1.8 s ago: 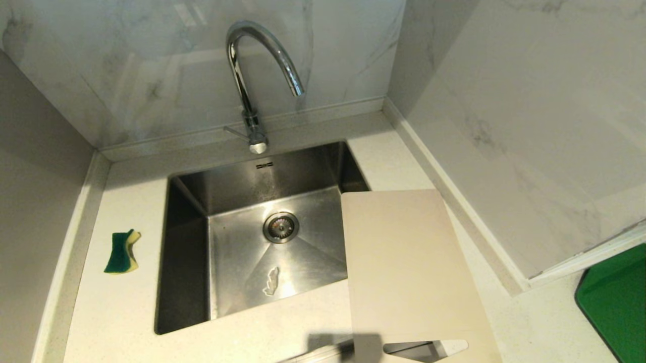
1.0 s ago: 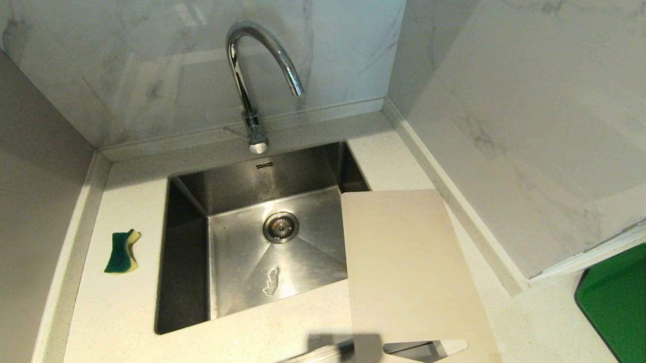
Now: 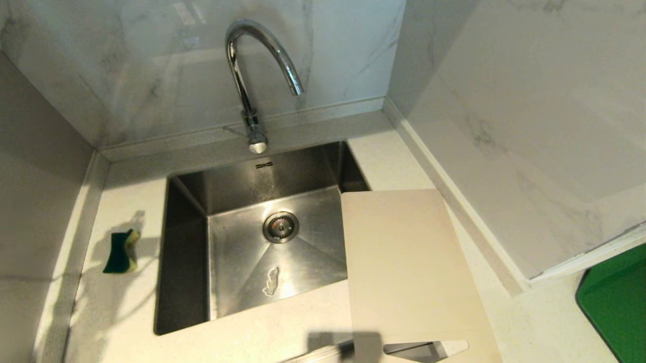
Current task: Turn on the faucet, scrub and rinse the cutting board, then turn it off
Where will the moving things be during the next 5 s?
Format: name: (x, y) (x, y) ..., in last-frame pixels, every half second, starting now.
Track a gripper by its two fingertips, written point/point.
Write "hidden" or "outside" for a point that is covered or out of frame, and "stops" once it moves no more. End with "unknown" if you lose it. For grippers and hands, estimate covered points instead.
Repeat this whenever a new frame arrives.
robot's left gripper: outside (39, 78)/(40, 77) (137, 105)/(139, 105) (193, 121)/(193, 121) (225, 120)/(226, 120) (235, 125)/(235, 124) (238, 125)/(239, 124) (240, 130)/(249, 119) (235, 147)/(256, 122) (219, 153)/(246, 125) (205, 149)/(234, 119)

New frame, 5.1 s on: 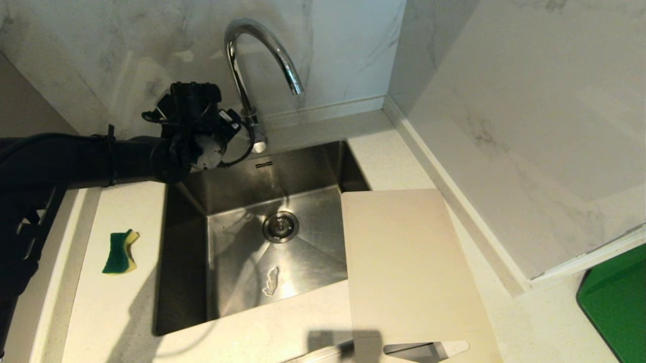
robot's left gripper: (205, 147)/(234, 117) (211, 150)/(239, 121) (214, 153)/(243, 126) (218, 159)/(247, 132) (221, 161)/(249, 135) (219, 161)/(247, 135) (218, 162)/(246, 136) (216, 162)/(245, 136) (217, 165)/(245, 138) (216, 165)/(244, 138) (213, 162)/(241, 135)

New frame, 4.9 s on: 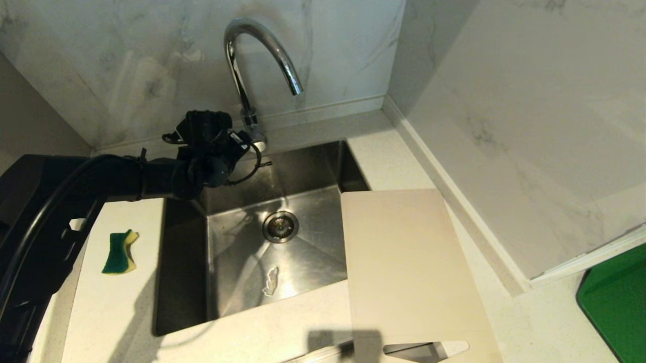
robot's left gripper: (214, 164)/(242, 137) (212, 161)/(239, 133) (209, 163)/(237, 136) (213, 168)/(240, 140) (216, 170)/(243, 141) (221, 173)/(247, 143) (216, 152)/(244, 122) (194, 128)/(231, 101) (146, 108)/(185, 88) (129, 131)/(132, 130) (98, 155)/(99, 155)

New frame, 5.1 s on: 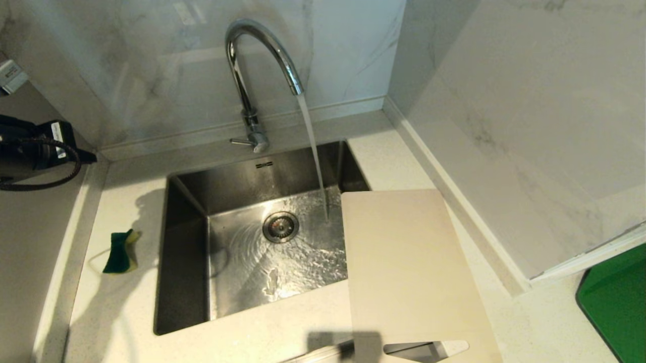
robot's left gripper: (94, 165)/(95, 164) (109, 215)/(110, 214) (109, 238)/(110, 238) (110, 244)/(111, 244) (114, 249)/(115, 249) (119, 245)/(120, 245) (114, 252)/(128, 249) (94, 259)/(132, 249) (93, 261)/(138, 248) (114, 258)/(127, 254) (125, 253)/(126, 253)

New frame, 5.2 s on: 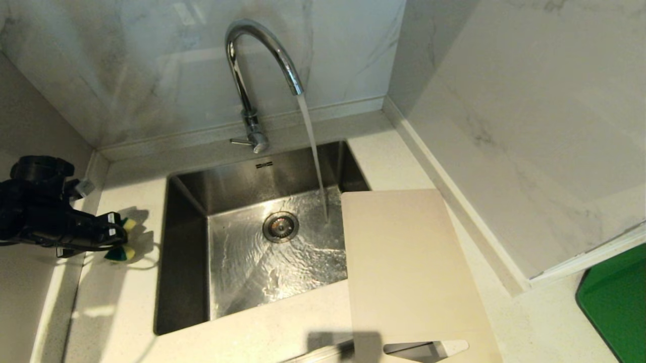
green and yellow sponge: (121, 240) (92, 194) (32, 155) (3, 199) hidden hidden hidden hidden hidden hidden hidden
robot's left gripper: (123, 244)/(123, 244) (96, 199)/(97, 199) (30, 154)/(31, 154) outside outside outside outside outside stops

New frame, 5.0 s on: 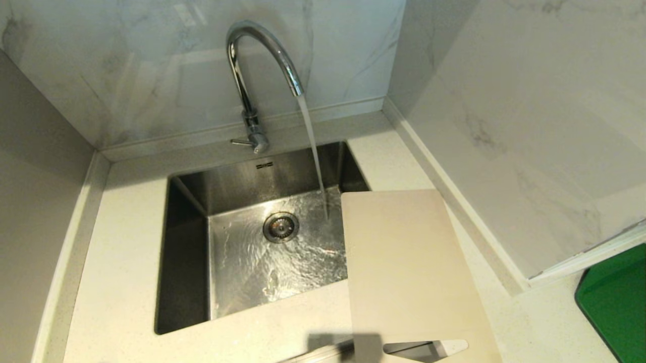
robot's right gripper: outside outside outside (588, 361)/(590, 360) (547, 353)/(548, 352) (513, 339)/(514, 338) (477, 351)/(479, 346) outside/(465, 362) outside outside outside/(433, 358)

